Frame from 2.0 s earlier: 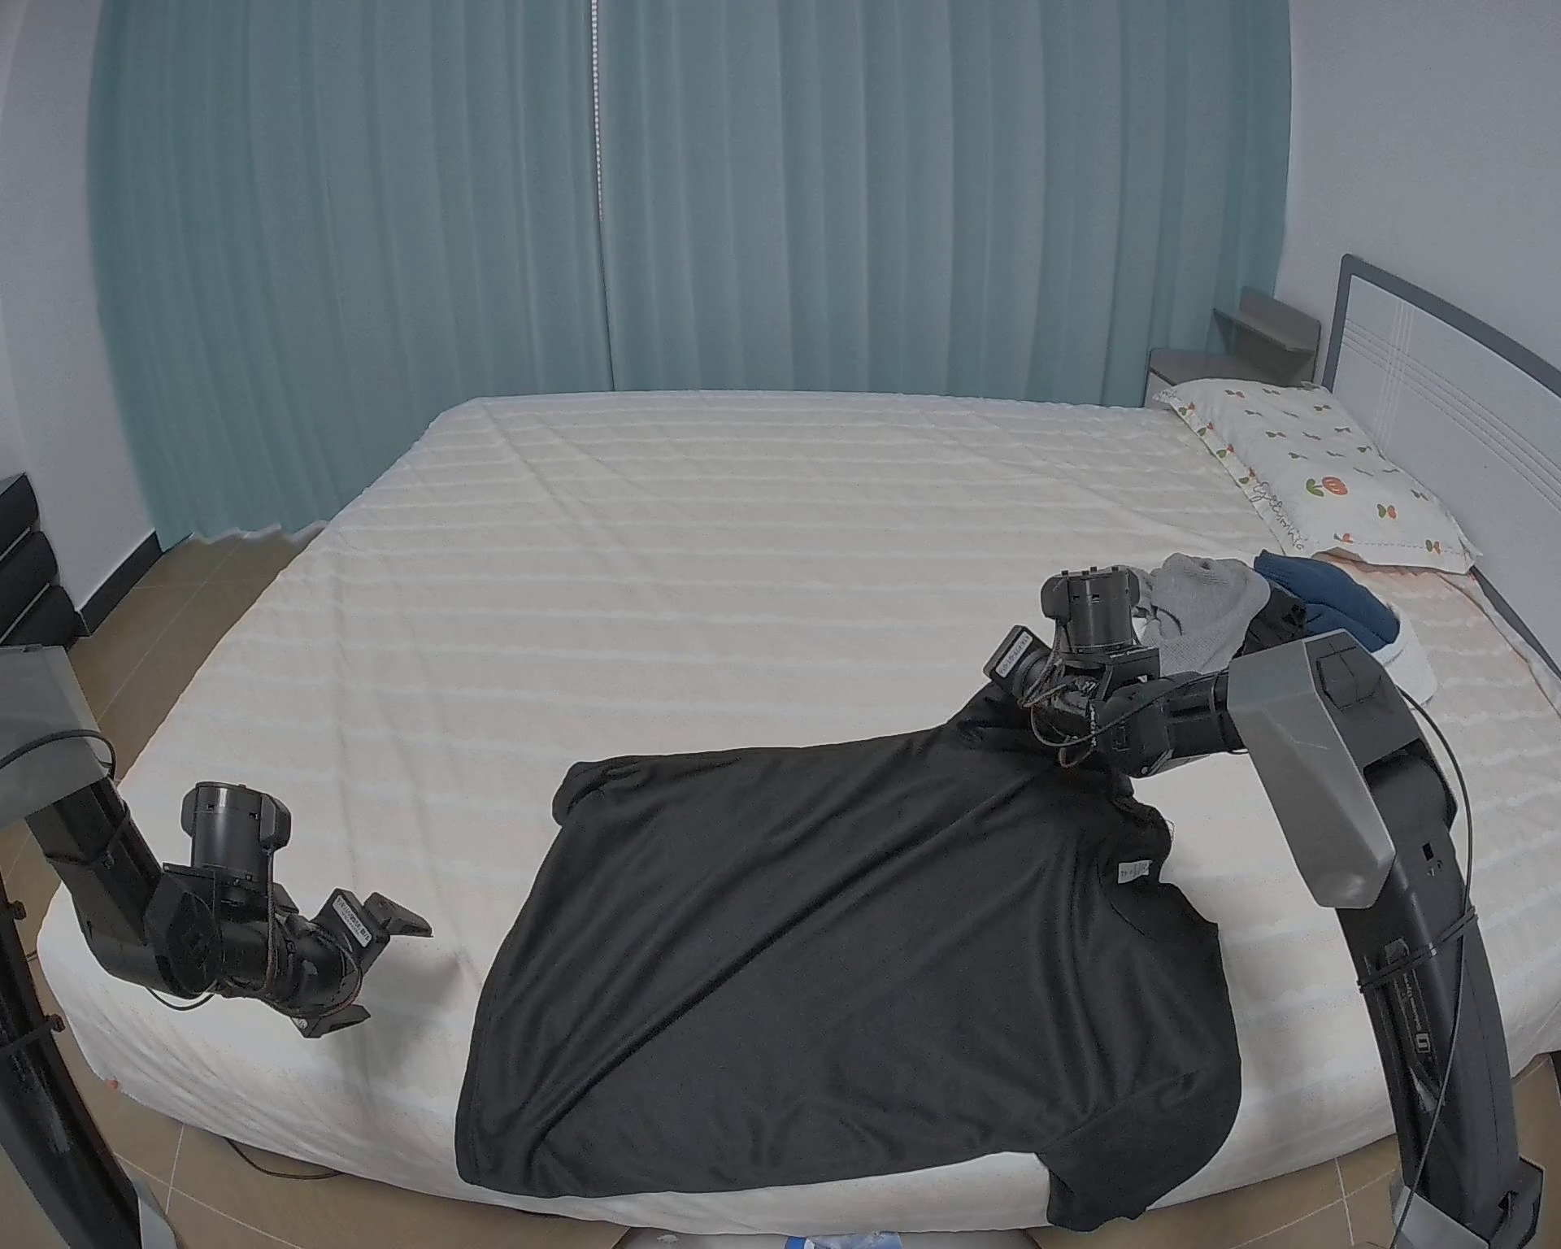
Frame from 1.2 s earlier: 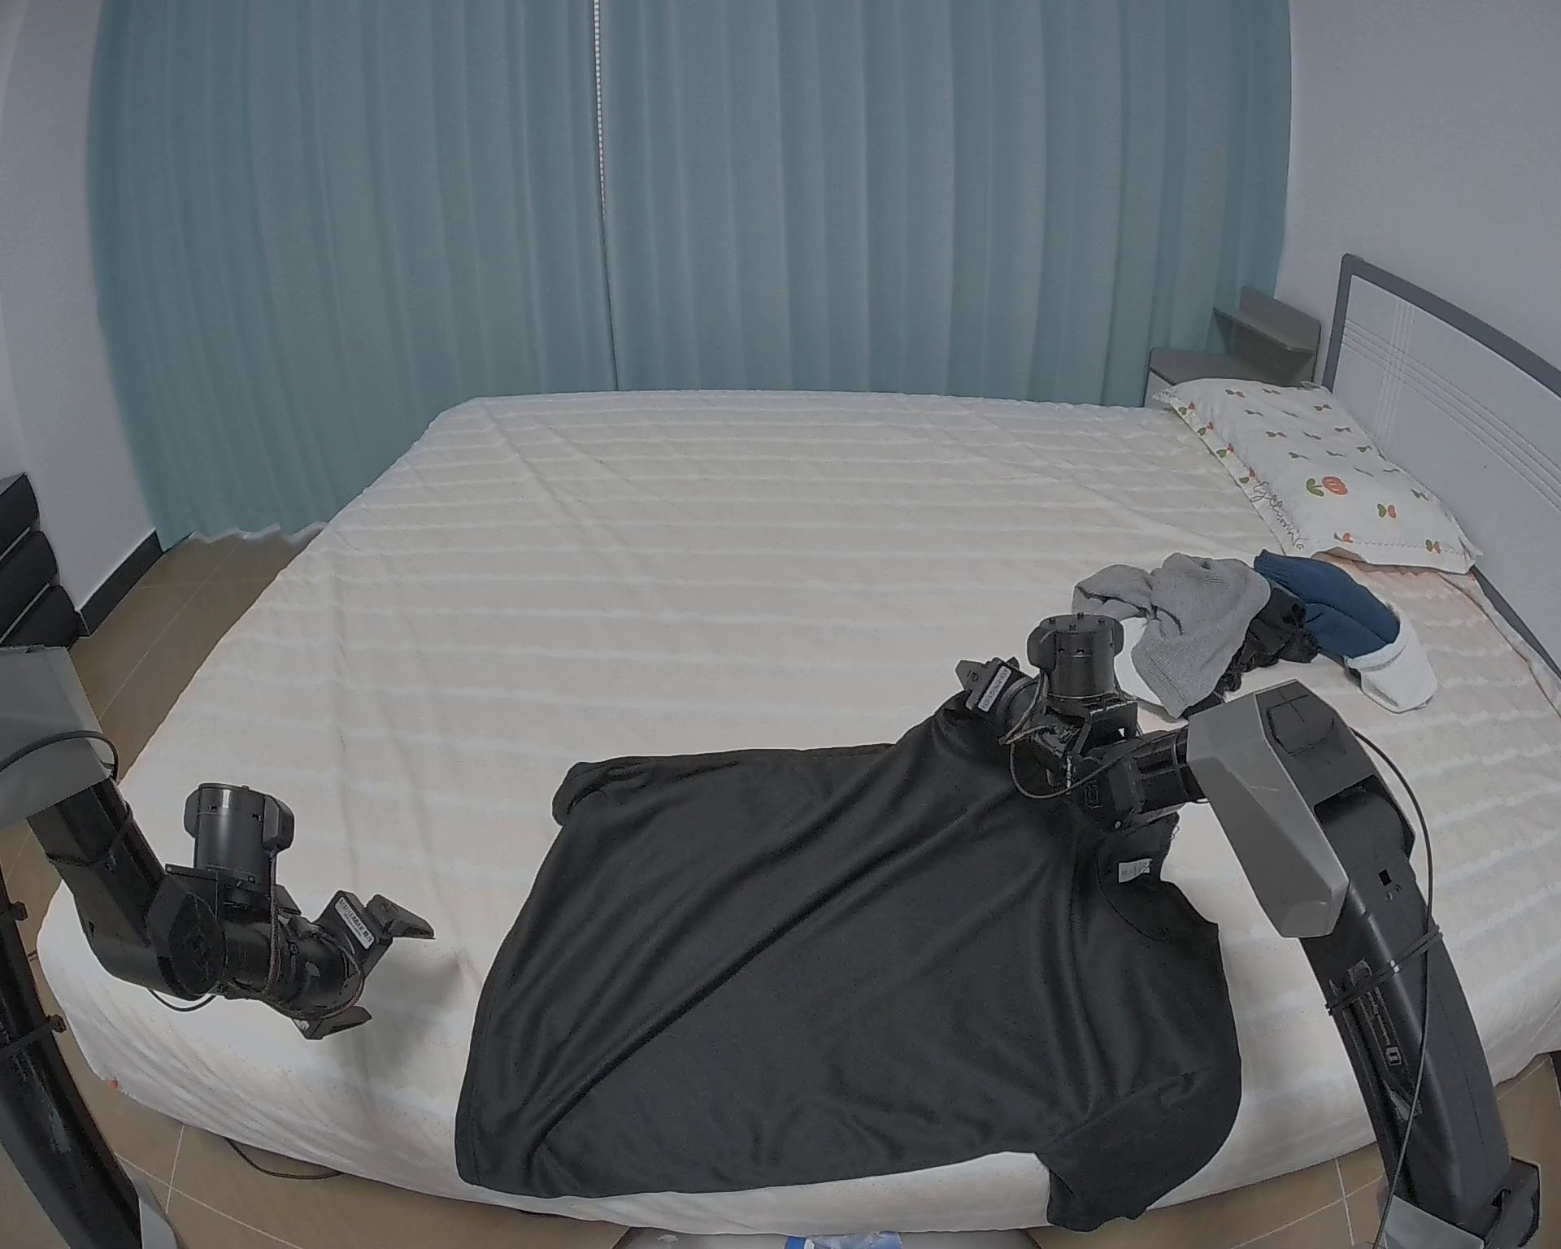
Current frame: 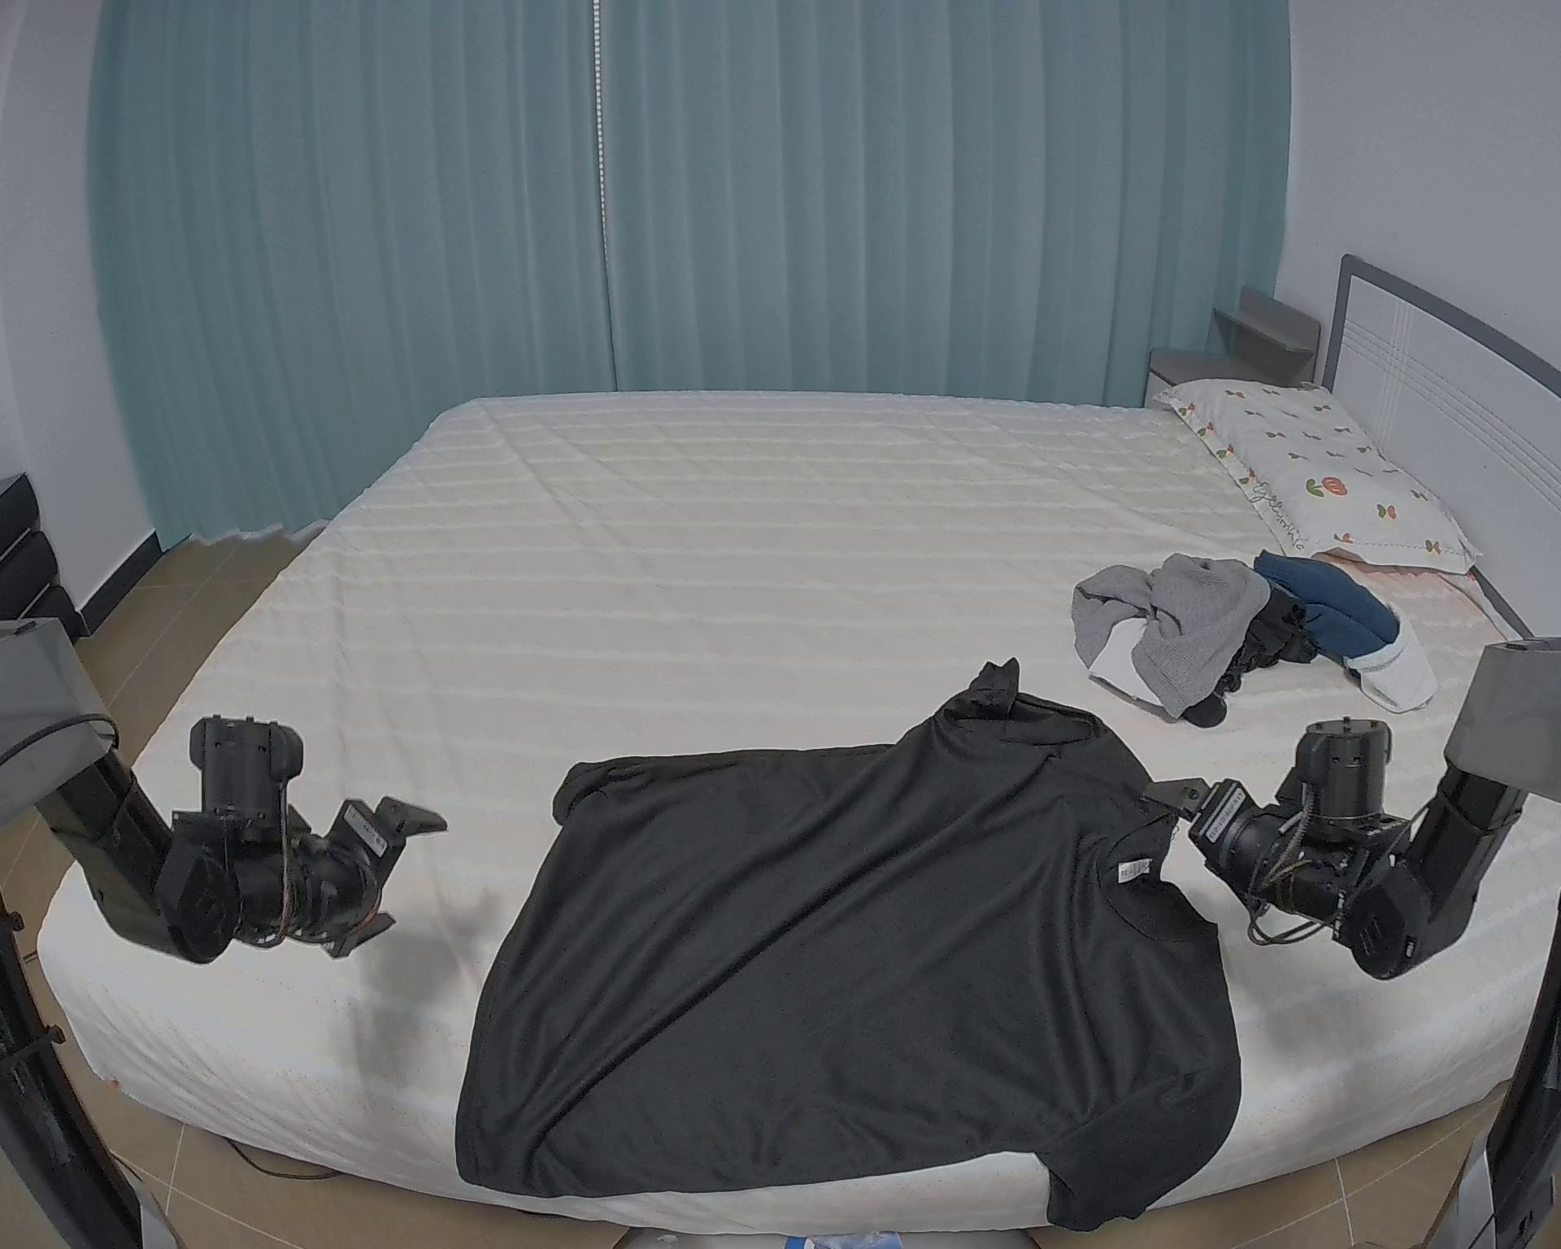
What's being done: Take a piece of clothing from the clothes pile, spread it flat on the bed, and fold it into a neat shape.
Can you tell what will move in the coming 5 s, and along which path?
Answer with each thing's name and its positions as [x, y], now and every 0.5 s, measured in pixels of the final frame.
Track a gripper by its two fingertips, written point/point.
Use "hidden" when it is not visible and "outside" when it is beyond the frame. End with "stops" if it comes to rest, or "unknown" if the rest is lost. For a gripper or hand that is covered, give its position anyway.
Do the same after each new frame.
black t-shirt: [876, 961] [876, 961] [876, 961] [876, 961] [876, 961] [859, 951] [837, 942] [820, 931] [817, 934] [821, 920] [828, 893]
robot's left gripper: [393, 916]/[444, 824] [515, 761]/[575, 679] [555, 770]/[616, 698] [561, 783]/[626, 717] [578, 771]/[605, 747] [536, 709]/[540, 704] [498, 665]/[502, 660] [486, 643]/[490, 638] [469, 697]/[523, 633] [466, 765]/[516, 689] [455, 852]/[509, 768]
robot's right gripper: [1155, 782]/[1211, 851] [1214, 776]/[1250, 854] [1200, 814]/[1232, 890] [1184, 840]/[1218, 914] stops

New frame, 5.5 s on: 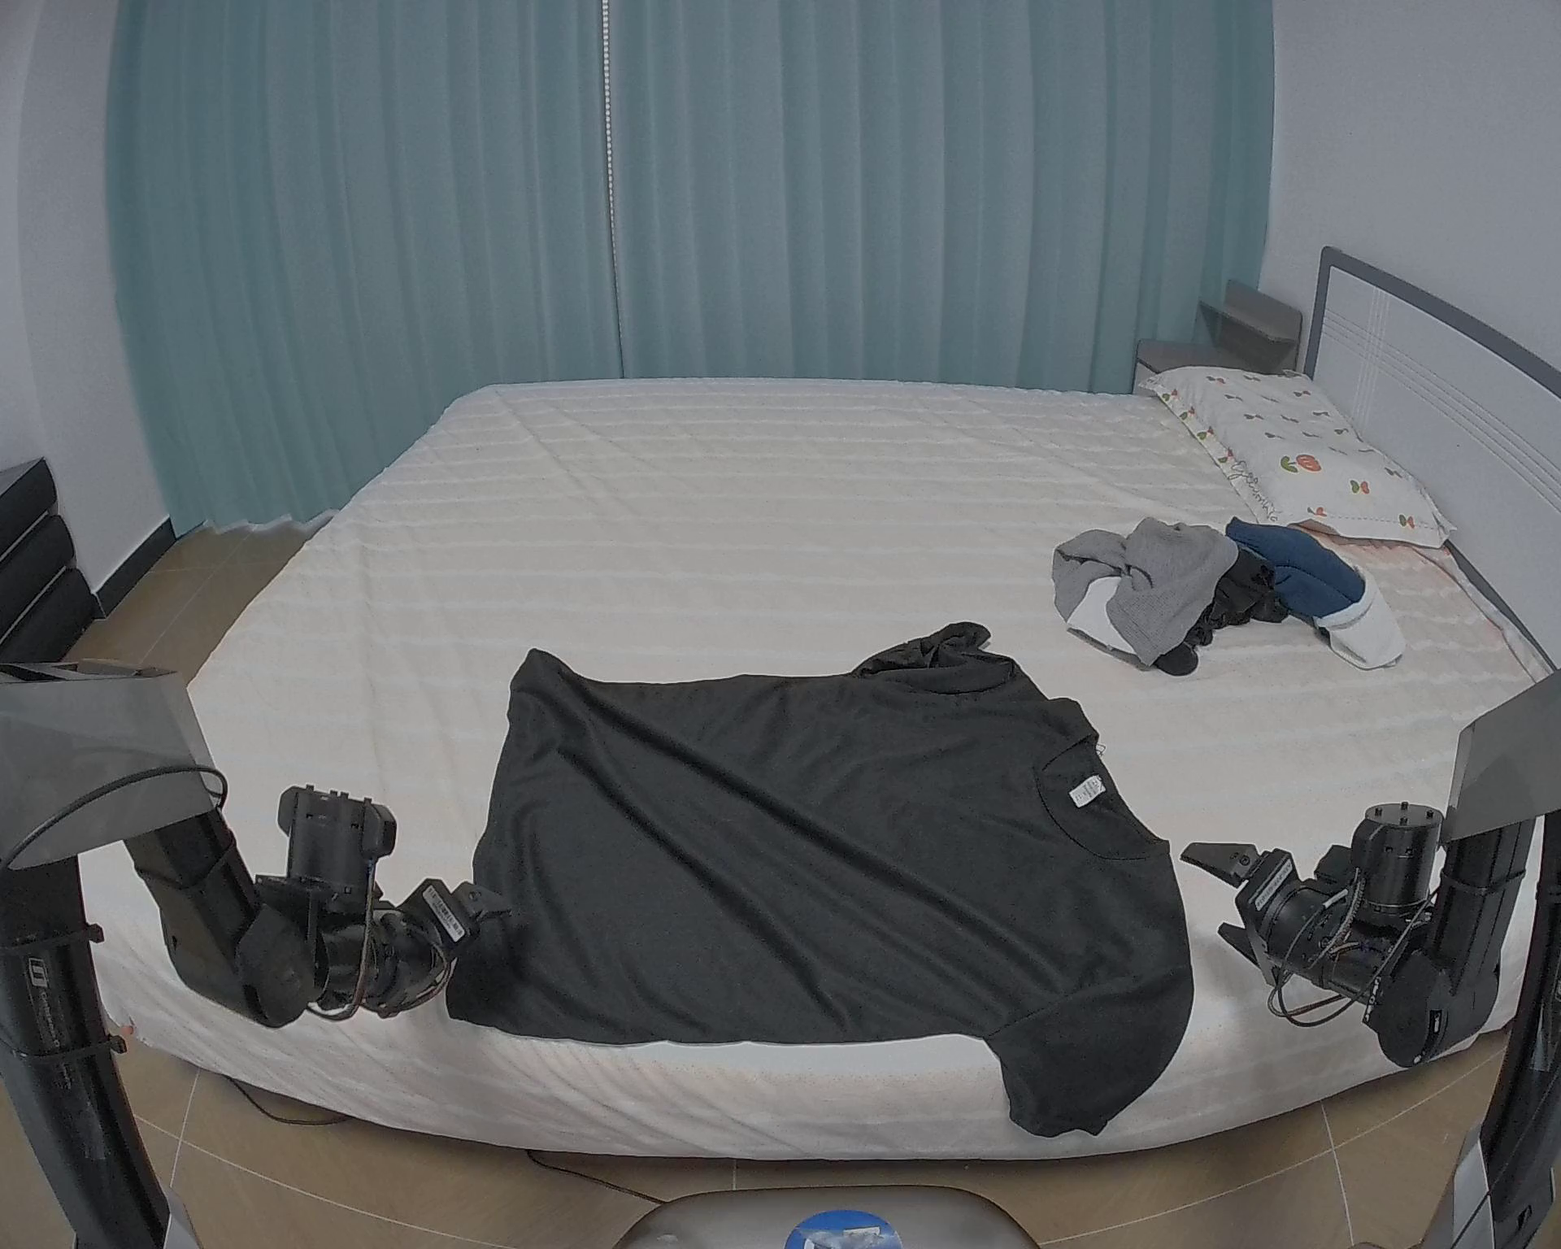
robot's left gripper: [433, 976]/[505, 909] [432, 1012]/[513, 956] [476, 995]/[482, 990] [431, 1018]/[437, 1016] [415, 1055]/[421, 1054] [416, 1050]/[422, 1049] [416, 1050]/[421, 1049] [414, 1055]/[421, 1053] [385, 1060]/[455, 1044] [378, 1024]/[476, 990] [382, 1005]/[476, 963]
robot's right gripper: [1192, 843]/[1226, 918] [1193, 844]/[1228, 919] [1196, 849]/[1235, 919] [1183, 906]/[1238, 957] [1154, 923]/[1211, 969] [1118, 934]/[1178, 975] [1165, 969]/[1169, 971] [1197, 997]/[1201, 998] [1177, 987]/[1213, 999] [1165, 938]/[1227, 979] [1177, 910]/[1233, 960]

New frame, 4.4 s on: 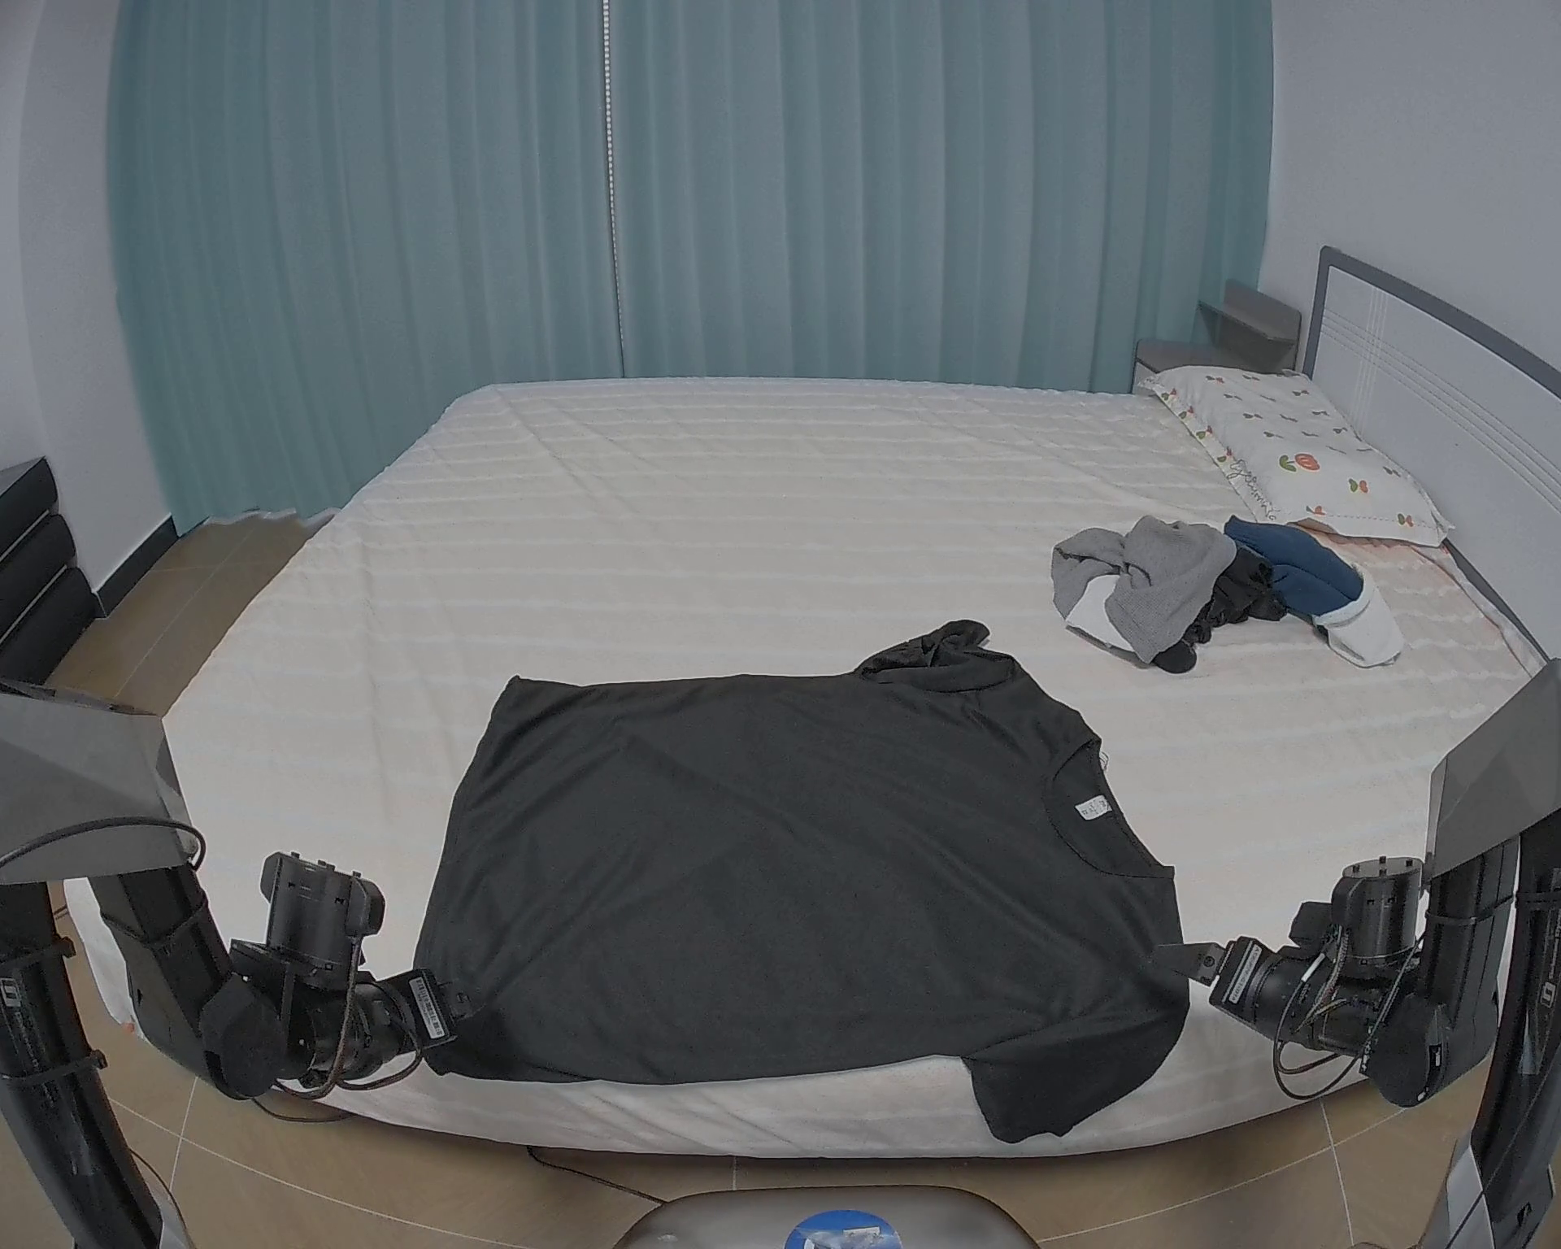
black t-shirt: [810, 883] [832, 883] [871, 895] [876, 956] [878, 981] stops
robot's left gripper: [377, 1032]/[476, 1001] [381, 1008]/[475, 966] [399, 999]/[488, 950] [410, 986]/[496, 930] [416, 997]/[501, 940] [424, 1008]/[507, 949] stops
robot's right gripper: [1162, 944]/[1225, 984] [1177, 915]/[1234, 964] [1160, 877]/[1216, 929] [1087, 796]/[1159, 840] [1001, 694]/[1090, 718] [965, 696]/[1054, 711] [1006, 700]/[1011, 701] [1003, 654]/[1007, 655] [997, 667]/[1014, 670] [957, 683]/[1041, 701] [1003, 701]/[1008, 702]

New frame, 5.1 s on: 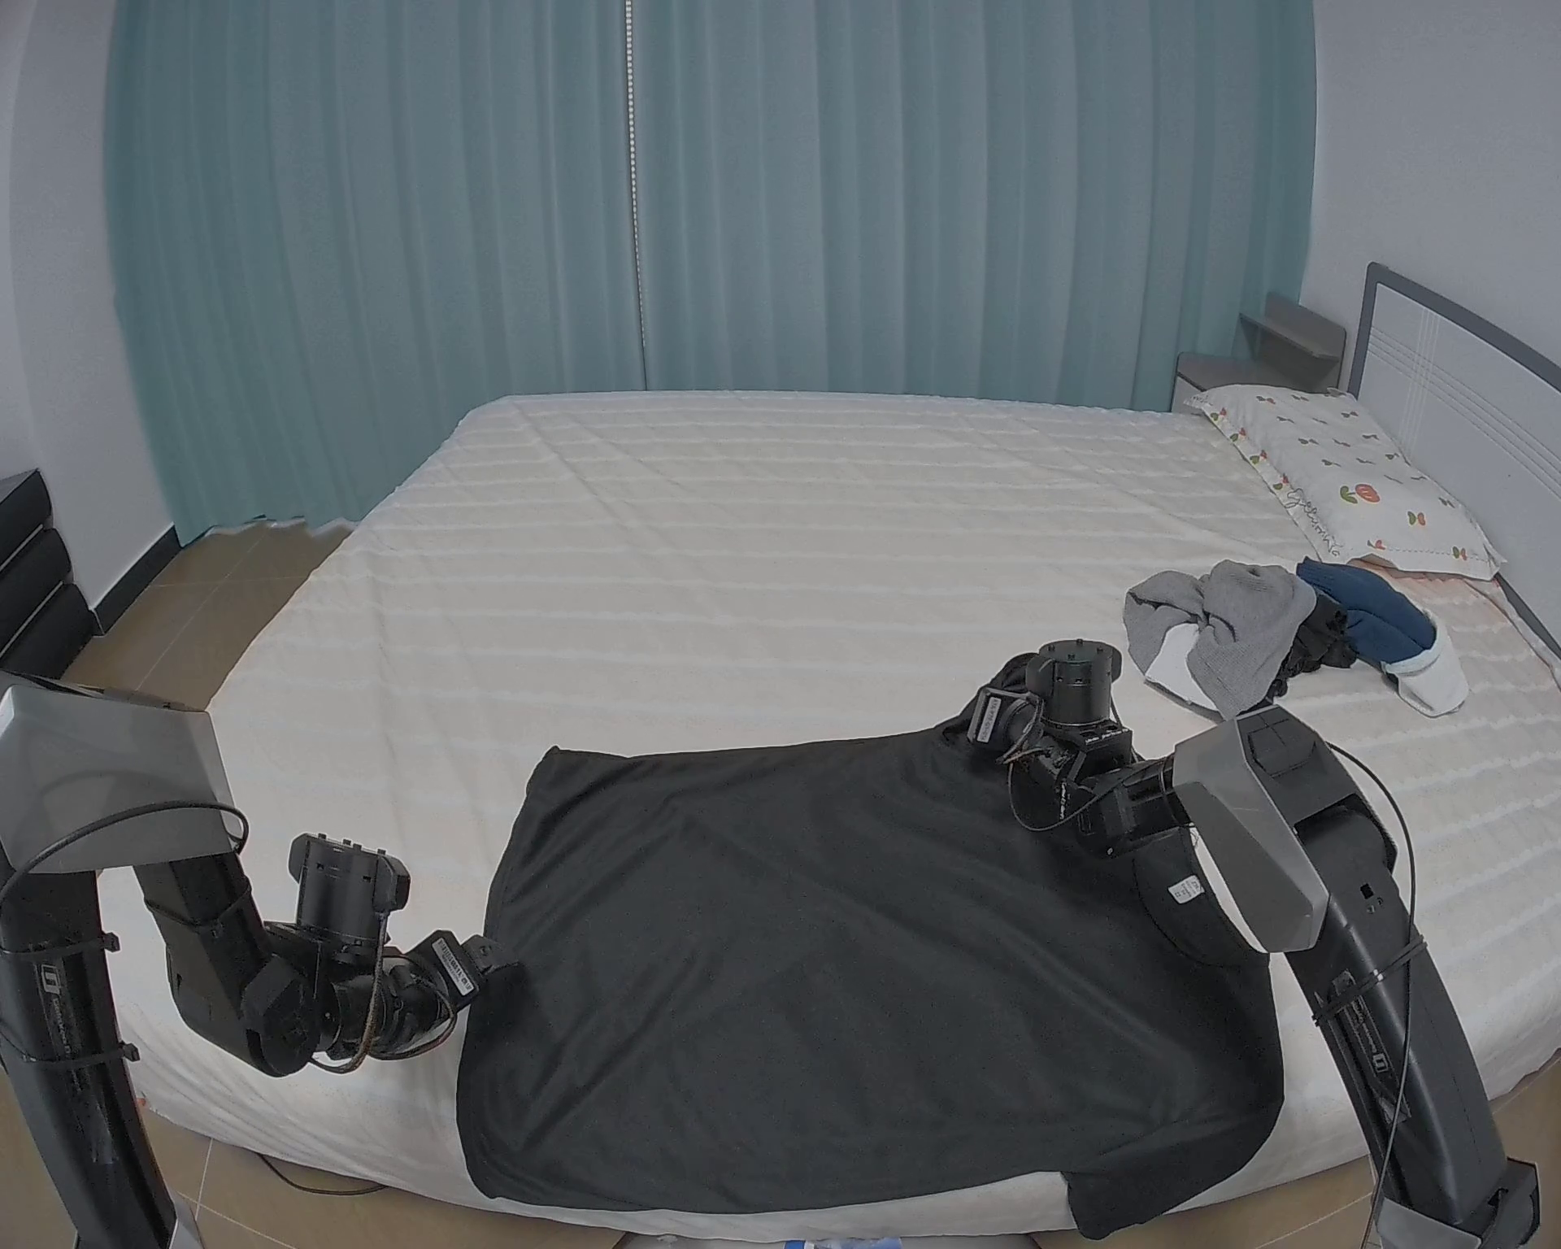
black t-shirt: [881, 971] [883, 964] [881, 967] [881, 968] [881, 964] [880, 933] [876, 878] [876, 871] [861, 872] [830, 874] [824, 876]
robot's left gripper: [430, 1018]/[511, 961] [430, 1020]/[511, 962] [430, 1020]/[512, 963] [430, 1022]/[512, 965] [438, 1032]/[519, 975] [446, 1055]/[529, 1002] [461, 1064]/[547, 1013] [463, 1061]/[548, 1010] [478, 1060]/[565, 1009] [478, 1060]/[565, 1010] [432, 1041]/[513, 996]
robot's right gripper: [1002, 688]/[1007, 689] [1006, 638]/[1011, 639] [976, 659]/[1052, 671] [1007, 673]/[1092, 691] [1086, 748]/[1168, 780] [1147, 835]/[1199, 895] [1153, 881]/[1204, 941] [1192, 912]/[1254, 950] [1193, 923]/[1251, 964] [1188, 931]/[1247, 971] [1152, 953]/[1214, 988]

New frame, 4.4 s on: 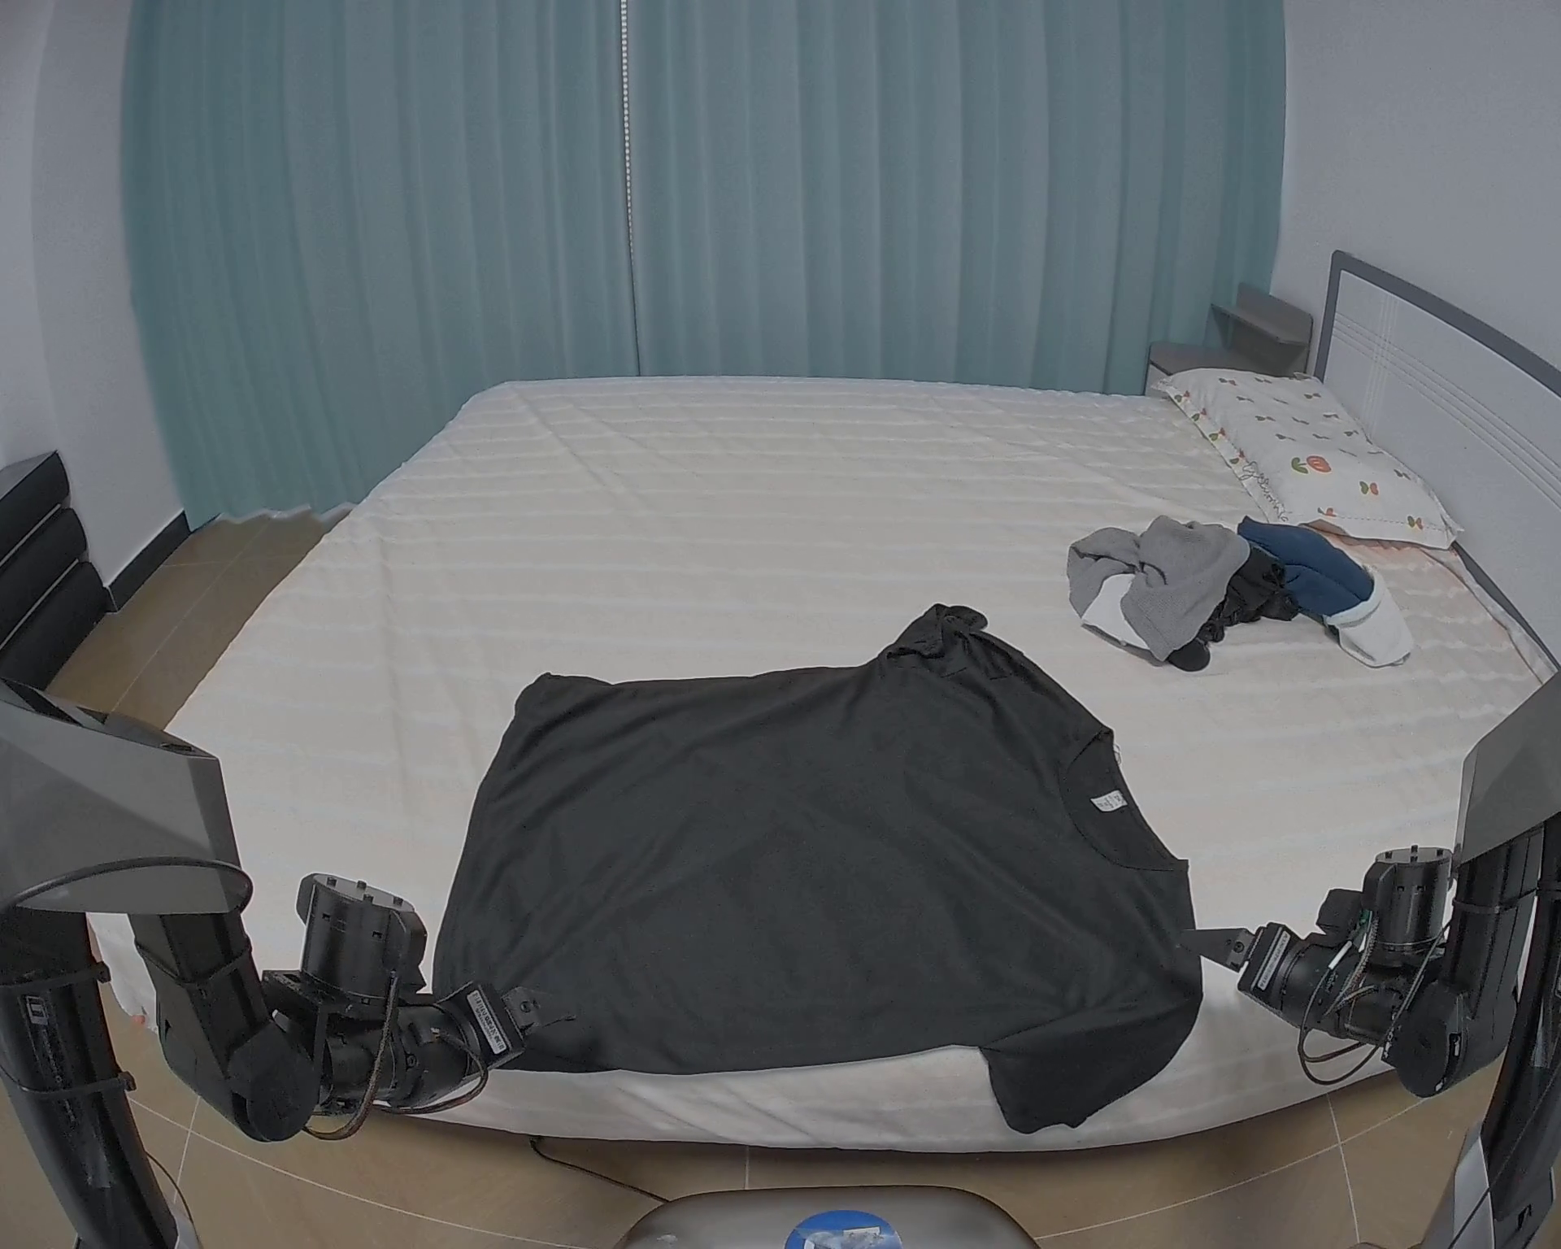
robot's left gripper: [480, 1061]/[567, 1010] [432, 1041]/[516, 997] [427, 1006]/[499, 958] [430, 1019]/[502, 971] [430, 1020]/[503, 972] [432, 1022]/[505, 975] [432, 1023]/[506, 976] [432, 1024]/[505, 977] [432, 1024]/[505, 977] [424, 1036]/[502, 999] [428, 1017]/[516, 1009]
robot's right gripper: [1189, 928]/[1248, 969] [1163, 954]/[1223, 990] [1126, 922]/[1192, 955] [1147, 893]/[1151, 895] [1136, 809]/[1140, 811] [1114, 787]/[1177, 828] [1139, 888]/[1196, 926] [1113, 950]/[1173, 975] [1120, 968]/[1142, 976] [1150, 968]/[1154, 969] [1146, 988]/[1149, 989]

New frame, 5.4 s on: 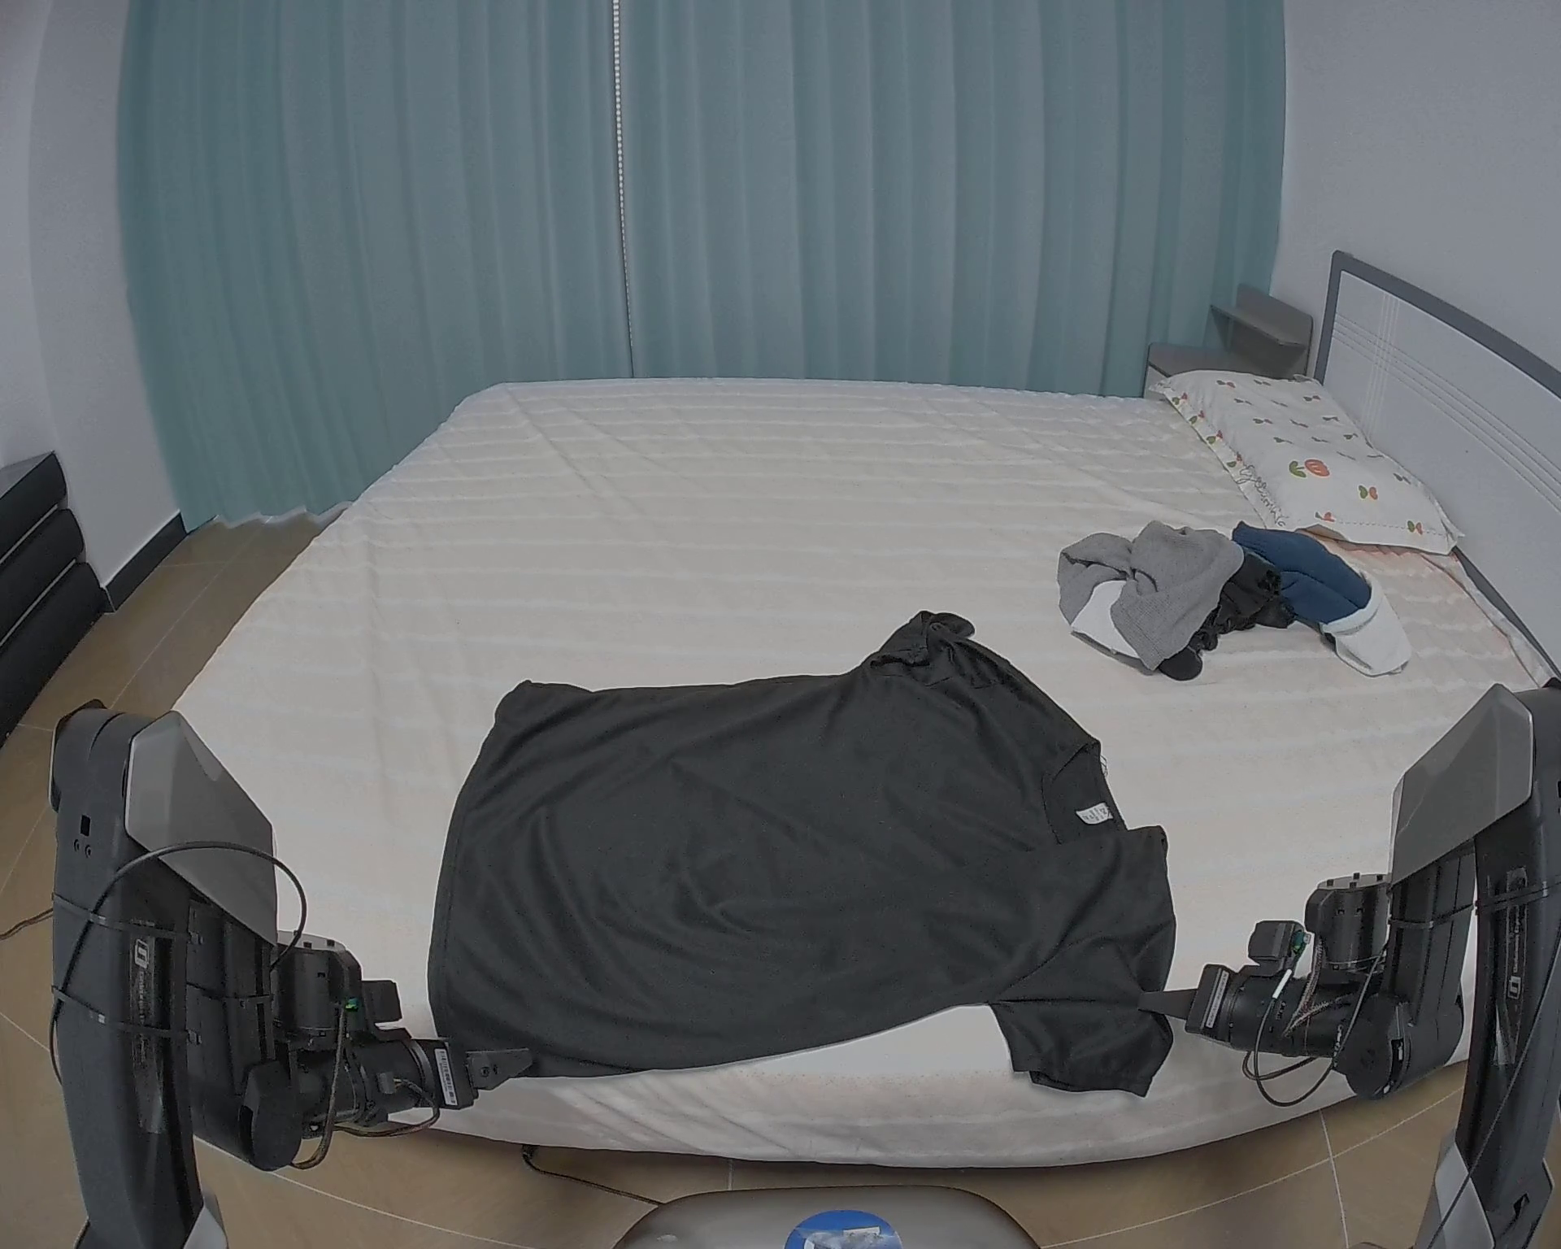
black t-shirt: [815, 868] [815, 868] [815, 868] [816, 866] [820, 868] [821, 880] [821, 903] [821, 929] [818, 951] [820, 921] [822, 883]
robot's left gripper: [436, 1053]/[525, 1057] [442, 1049]/[530, 1051] [475, 1059]/[482, 1059] [455, 1048]/[461, 1048] [430, 1008]/[435, 1007] [413, 999]/[418, 999] [393, 1025]/[399, 1026] [385, 1085]/[390, 1086] [372, 1112]/[378, 1113] [369, 1046]/[375, 1046] [386, 919]/[391, 917]
robot's right gripper: [1146, 990]/[1149, 991] [1146, 988]/[1149, 989] [1146, 986]/[1149, 988] [1151, 985]/[1154, 987] [1184, 993]/[1188, 994] [1181, 1052]/[1185, 1053] [1192, 1104]/[1196, 1103] [1202, 1114]/[1207, 1114] [1216, 1134]/[1220, 1134] [1221, 1063]/[1226, 1063] [1214, 920]/[1218, 921]

